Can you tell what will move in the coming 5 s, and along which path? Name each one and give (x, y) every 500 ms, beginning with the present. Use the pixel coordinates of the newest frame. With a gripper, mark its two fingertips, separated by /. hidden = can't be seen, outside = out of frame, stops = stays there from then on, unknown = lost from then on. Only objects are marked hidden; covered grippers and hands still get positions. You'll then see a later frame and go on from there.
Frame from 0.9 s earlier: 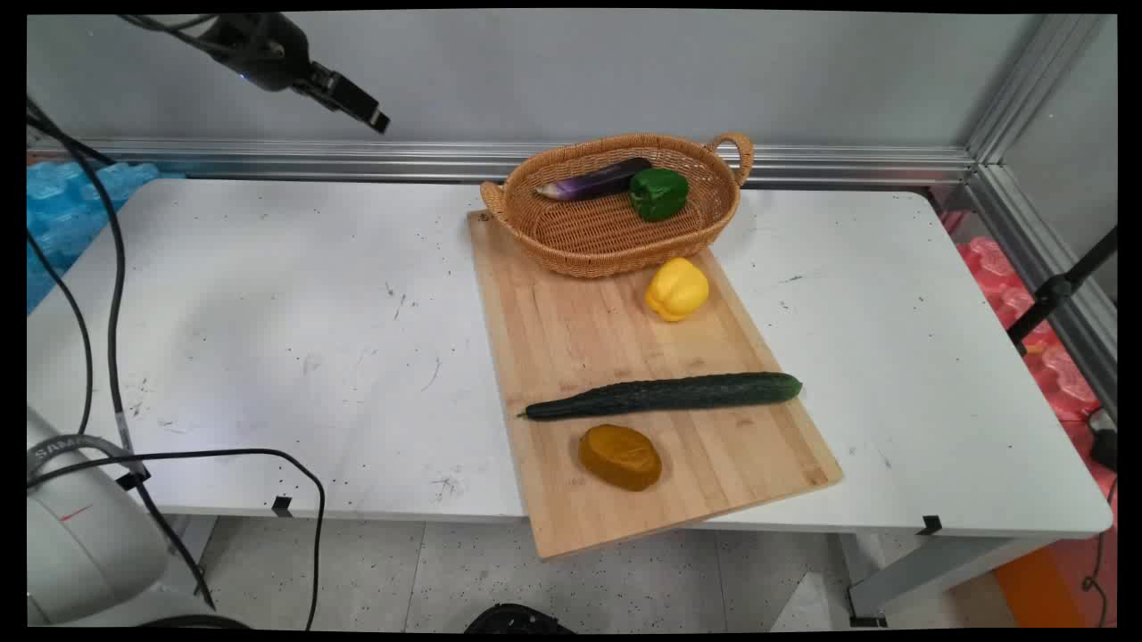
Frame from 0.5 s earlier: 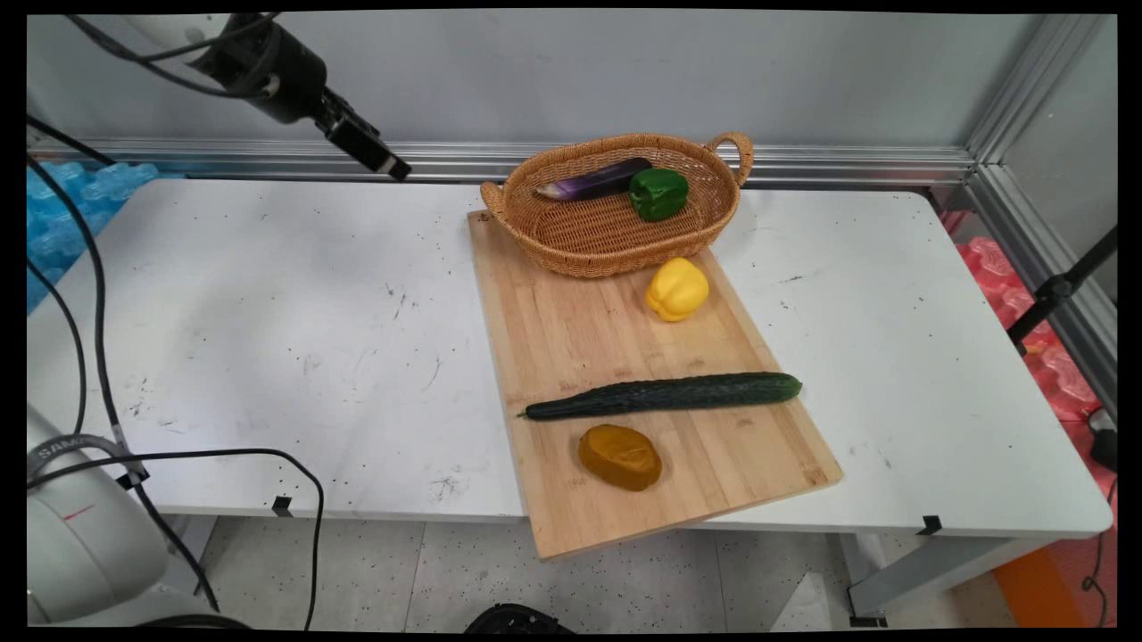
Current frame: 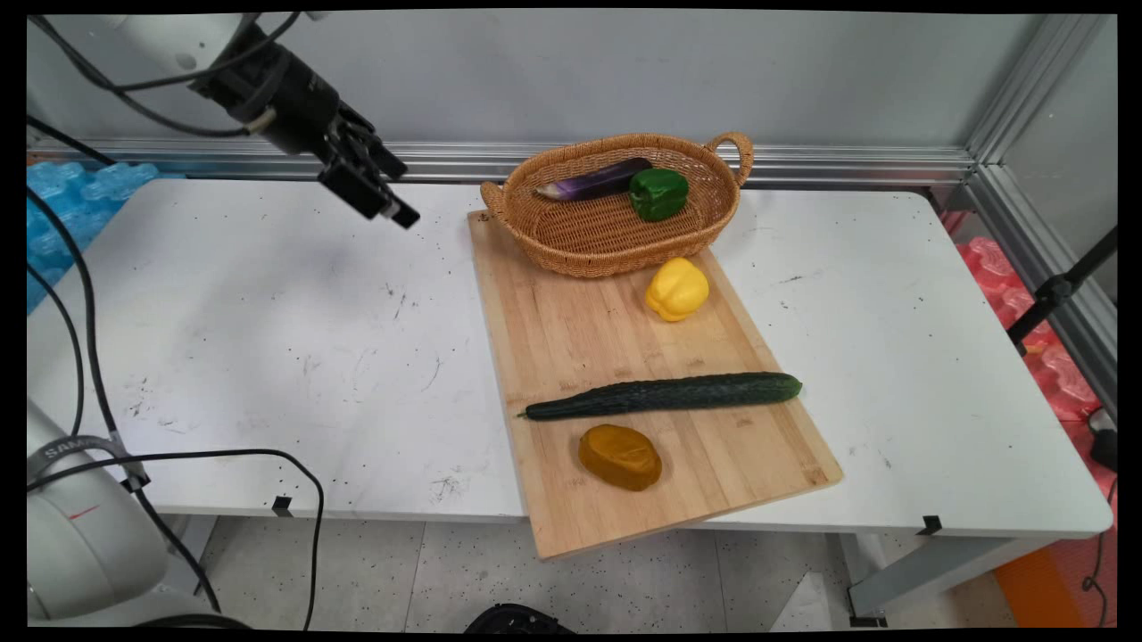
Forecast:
brown potato: (619, 457) (619, 457) (619, 457) (619, 457) (619, 457) (619, 457) (621, 458) (634, 401) (615, 303) (583, 203) (570, 165)
robot gripper: (414, 223)/(402, 173) (429, 295)/(447, 231) (476, 374)/(512, 304) (538, 434)/(579, 363) (585, 471)/(625, 405) (605, 485)/(638, 427) (614, 476)/(632, 433) (626, 420)/(641, 377) (614, 319)/(617, 280) (591, 213)/(585, 189) (581, 171)/(575, 155)

